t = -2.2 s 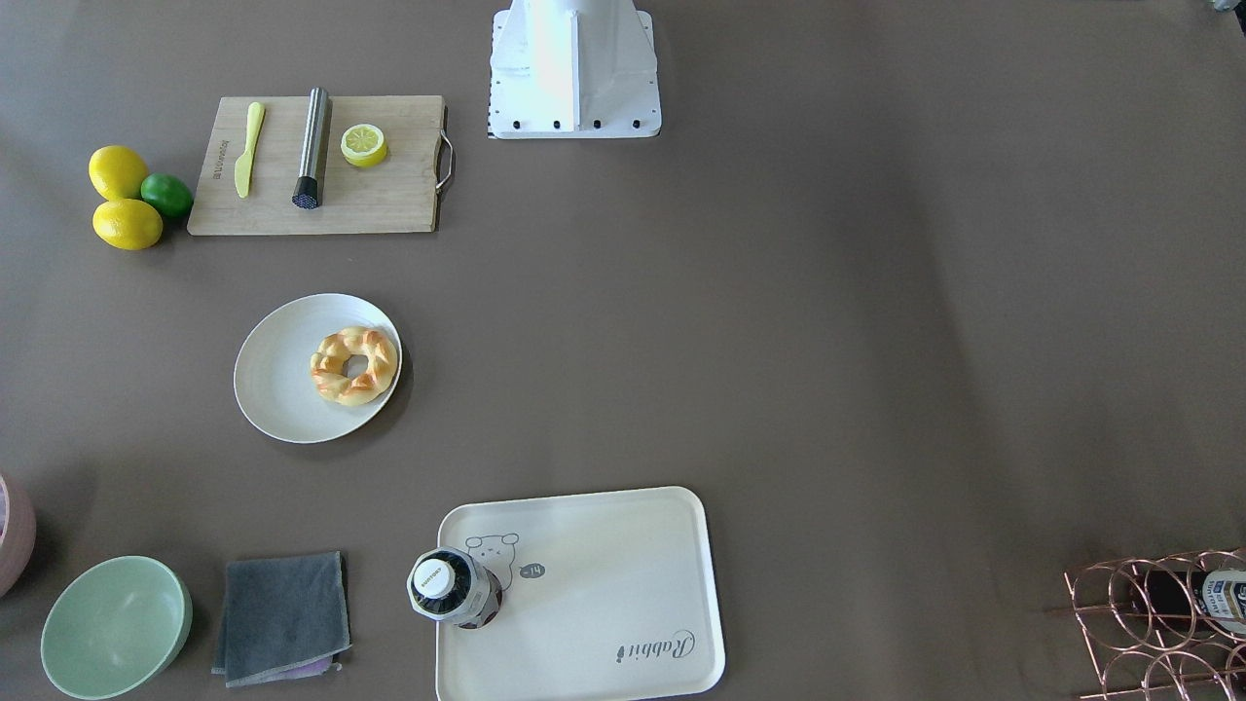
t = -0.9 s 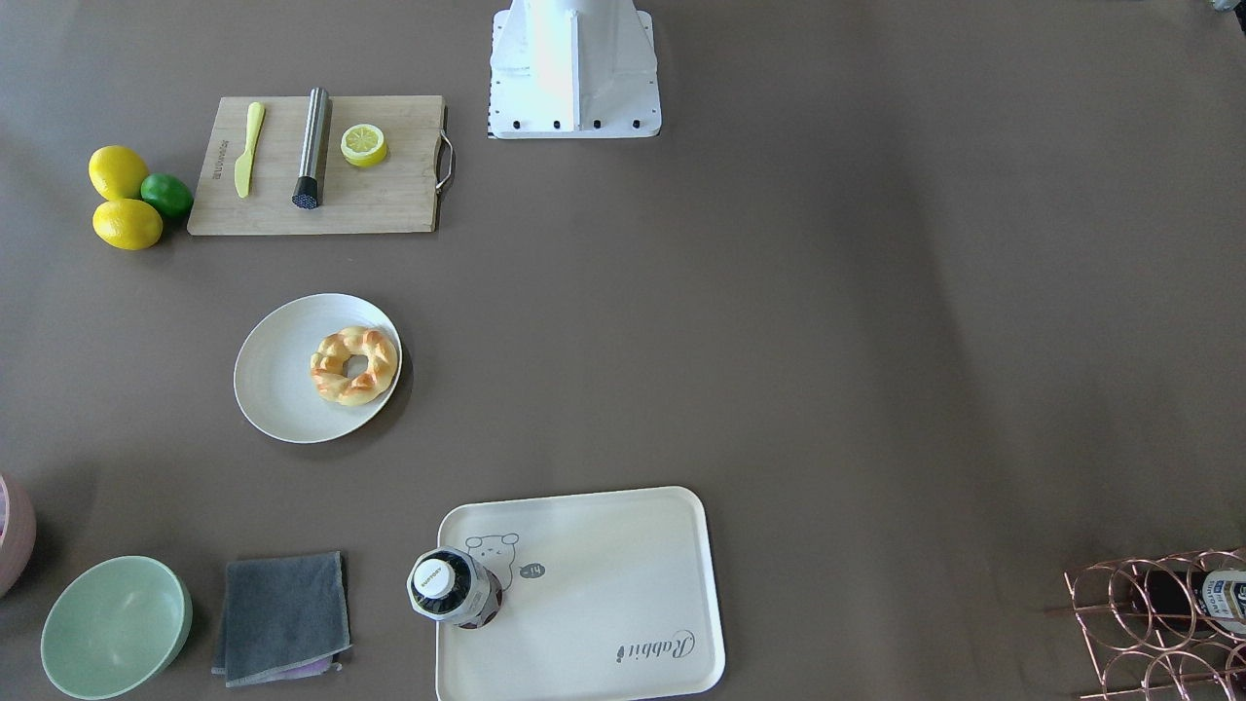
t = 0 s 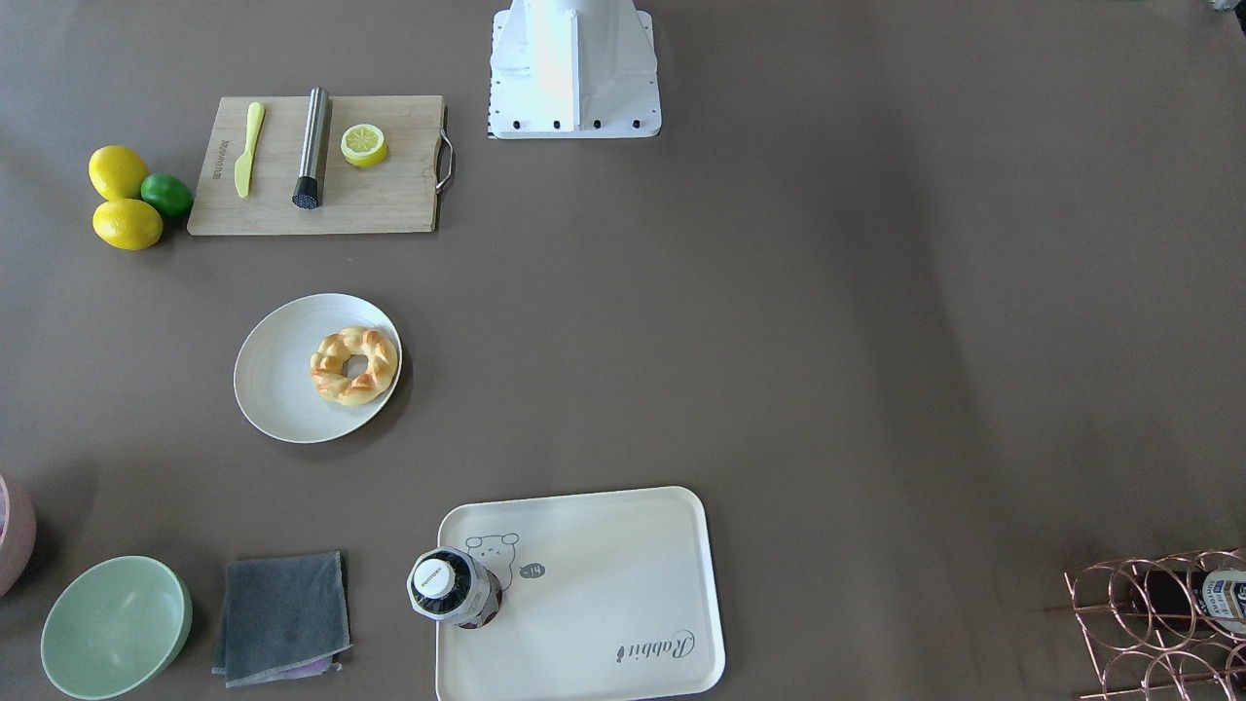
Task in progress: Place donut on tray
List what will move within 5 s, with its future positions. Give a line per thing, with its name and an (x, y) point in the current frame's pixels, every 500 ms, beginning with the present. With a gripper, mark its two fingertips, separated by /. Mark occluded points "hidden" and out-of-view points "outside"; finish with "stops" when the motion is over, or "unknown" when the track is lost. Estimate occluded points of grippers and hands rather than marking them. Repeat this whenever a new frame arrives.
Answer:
white round plate: (317, 368) (317, 368) (317, 368) (317, 368) (317, 368) (323, 366) (344, 360) (386, 350) (525, 321) (662, 292) (750, 265)
golden twisted donut: (354, 364) (354, 364) (354, 364) (354, 364) (354, 364) (360, 363) (379, 358) (418, 350) (555, 324) (689, 298) (775, 274)
robot's left gripper: outside outside outside outside outside outside outside outside outside outside (1214, 267)/(1153, 236)
robot's right gripper: outside outside (91, 326)/(11, 340) (230, 352)/(160, 357) (265, 356)/(209, 355) (274, 354)/(240, 352) (266, 351)/(264, 351) (308, 340)/(306, 340) (434, 325)/(431, 325) (600, 257)/(597, 257) (726, 206)/(723, 206)

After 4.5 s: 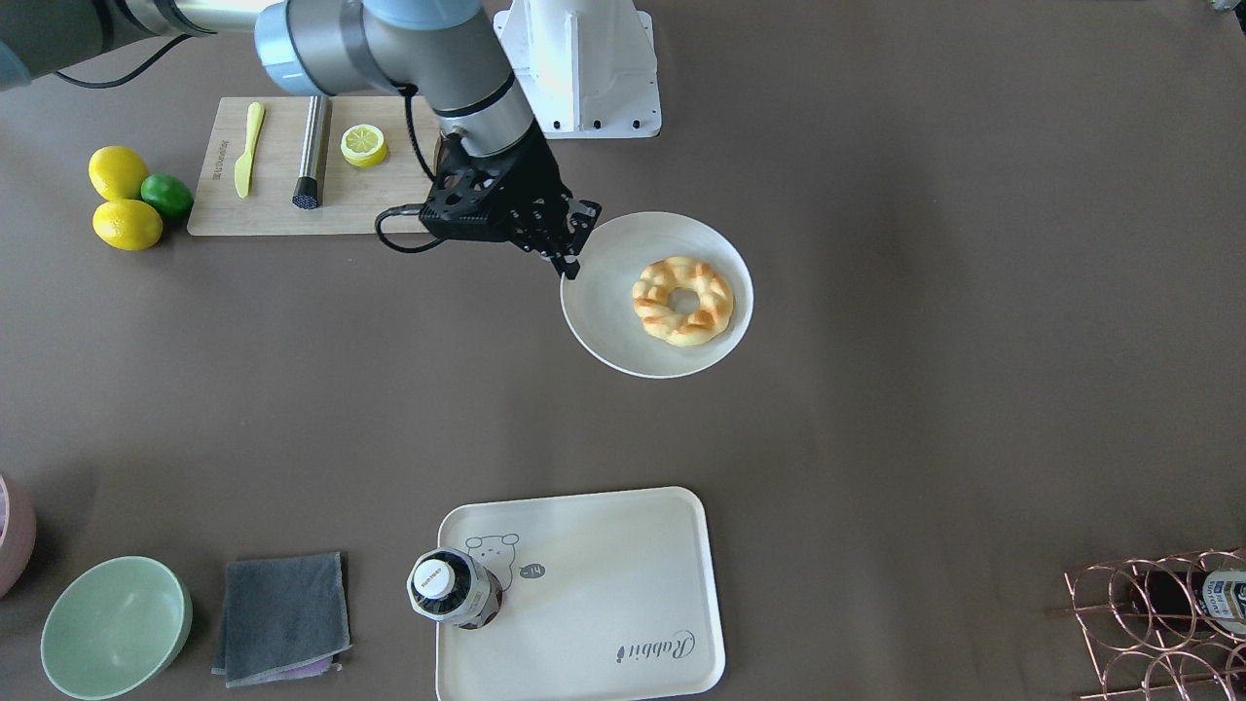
white round plate: (656, 294) (744, 267) (832, 240) (846, 239) (852, 241) (857, 242) (857, 241) (846, 269) (828, 341) (806, 417) (743, 520)
golden twisted donut: (683, 300) (769, 276) (856, 252) (870, 251) (875, 252) (880, 254) (880, 253) (871, 280) (853, 348) (833, 418) (772, 513)
robot's left gripper: outside (1225, 268)/(1162, 237) (1125, 239)/(1070, 218) (1051, 250)/(996, 244) (988, 247)/(942, 237) (954, 243)/(927, 236) (938, 239)/(936, 239) (937, 240)/(935, 239) (926, 280)/(925, 280) (873, 378)/(872, 379) (792, 458)/(790, 460)
robot's right gripper: (589, 263)/(586, 263) (719, 207)/(717, 206) (767, 201)/(764, 200) (771, 202)/(768, 201) (771, 205)/(768, 205) (773, 206)/(770, 205) (773, 206)/(770, 206) (780, 211)/(756, 207) (769, 202)/(689, 197) (601, 274)/(519, 272) (405, 332)/(318, 336)

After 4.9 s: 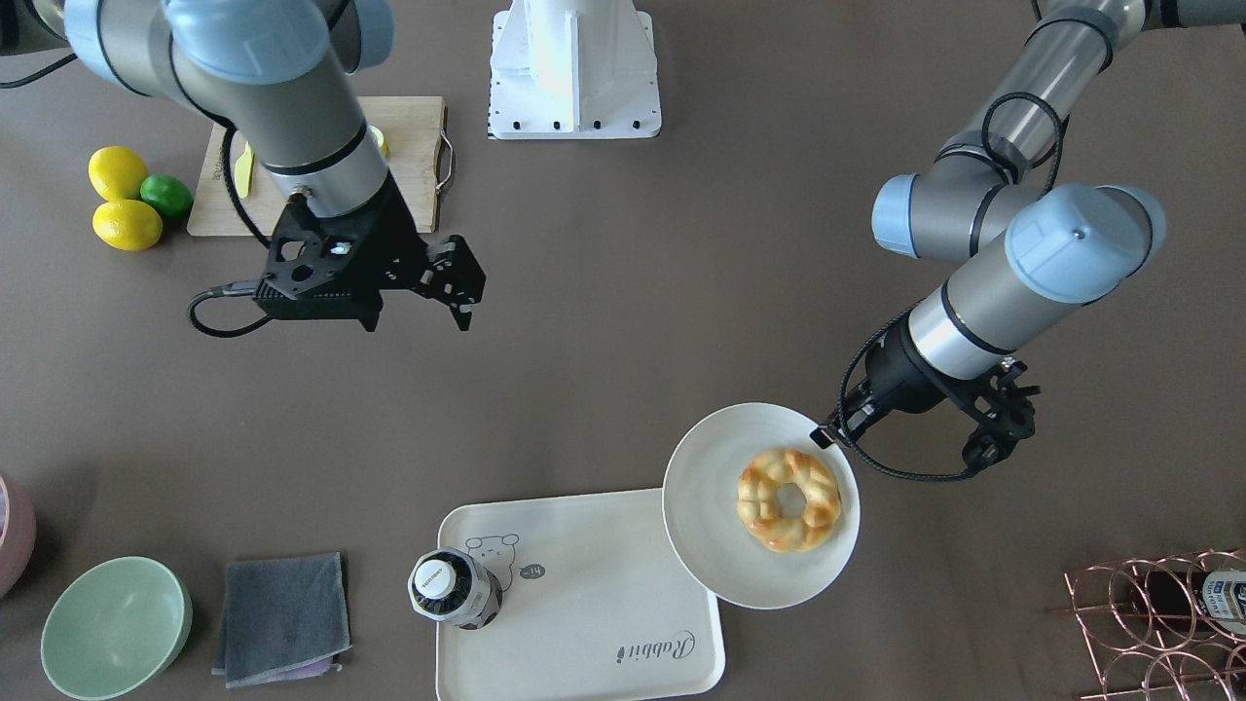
white round plate: (761, 506) (695, 555) (636, 596) (618, 597) (599, 598) stops
golden twisted donut: (790, 500) (723, 547) (663, 587) (645, 590) (627, 593) stops
robot's left gripper: (818, 438)/(817, 439) (727, 497)/(726, 499) (671, 524)/(670, 525) (675, 510)/(650, 528) (818, 413)/(761, 438) (1082, 308)/(1008, 315) outside/(1229, 269) outside outside outside outside
robot's right gripper: (460, 323)/(375, 325) (255, 333)/(164, 345) (108, 327)/(12, 346) (29, 329)/outside outside outside outside outside stops

